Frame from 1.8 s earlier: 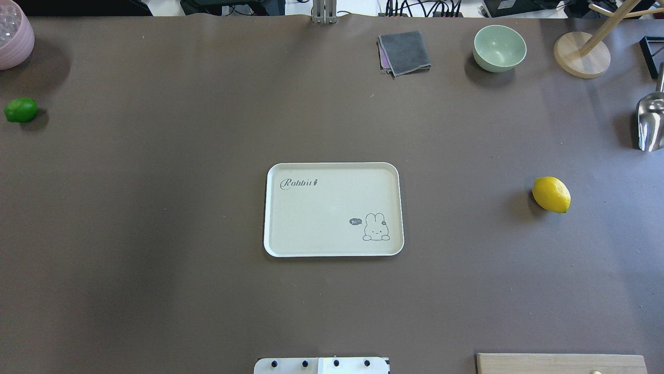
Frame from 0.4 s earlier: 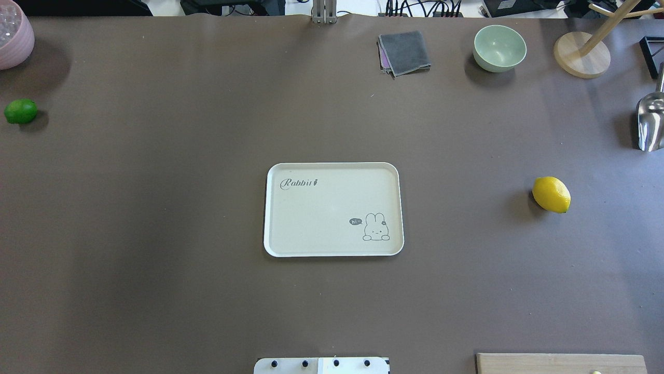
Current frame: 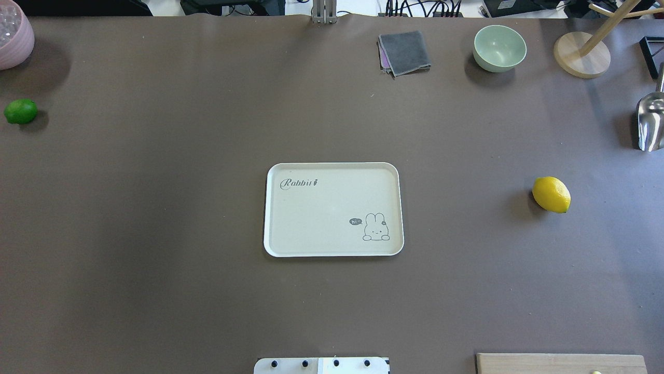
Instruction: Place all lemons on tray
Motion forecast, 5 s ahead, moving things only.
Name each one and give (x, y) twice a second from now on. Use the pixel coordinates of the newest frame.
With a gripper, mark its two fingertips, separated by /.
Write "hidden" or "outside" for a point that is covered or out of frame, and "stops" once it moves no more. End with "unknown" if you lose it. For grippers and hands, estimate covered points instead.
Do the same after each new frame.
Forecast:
green lime: (22, 110) (22, 110) (22, 110) (22, 110) (22, 110) (23, 110) (24, 110) (34, 98) (72, 80) (159, 117) (228, 150)
robot's left gripper: outside outside outside (3, 89)/(30, 113) outside/(27, 118) (1, 98)/(28, 122) (9, 105)/(33, 126) (27, 98)/(41, 111) (61, 80)/(77, 90) (146, 110)/(163, 111) (236, 159)/(254, 156)
robot's right gripper: outside outside outside (657, 155)/outside stops

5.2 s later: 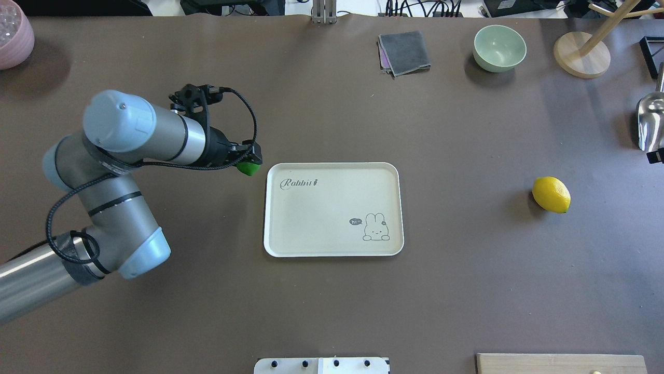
green lime: (246, 161) (288, 186) (293, 188) stops
yellow lemon: (551, 194) (551, 194) (551, 194) (551, 194) (551, 194) (551, 194) (551, 194) (547, 193) (478, 190) (404, 187) (379, 189)
robot's left gripper: (255, 174)/(273, 172) (281, 191)/(299, 189) (272, 182)/(303, 183) (212, 150)/(247, 157) (118, 114)/(151, 128) (104, 110)/(137, 125) stops
robot's right gripper: (655, 156)/outside (655, 156)/outside (654, 156)/outside (629, 154)/outside (577, 172)/(612, 157) (548, 202)/(580, 185) (539, 203)/(569, 187) (533, 199)/(555, 187) (481, 182)/(504, 175) (389, 183)/(415, 184) (356, 186)/(382, 189)

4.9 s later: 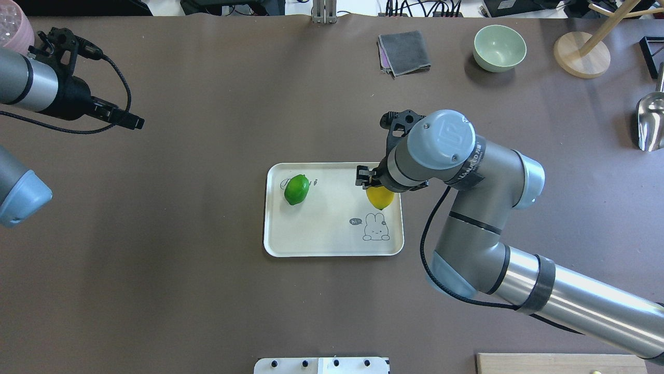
robot's left gripper: (108, 109)/(141, 124) (109, 110)/(141, 125) (108, 110)/(141, 125) (72, 93)/(104, 111) outside/(9, 86) outside outside outside outside outside outside
robot's right gripper: (357, 186)/(383, 189) (350, 184)/(386, 186) (353, 167)/(393, 170) (416, 125)/(456, 125) (545, 115)/(584, 106) outside outside outside outside outside outside

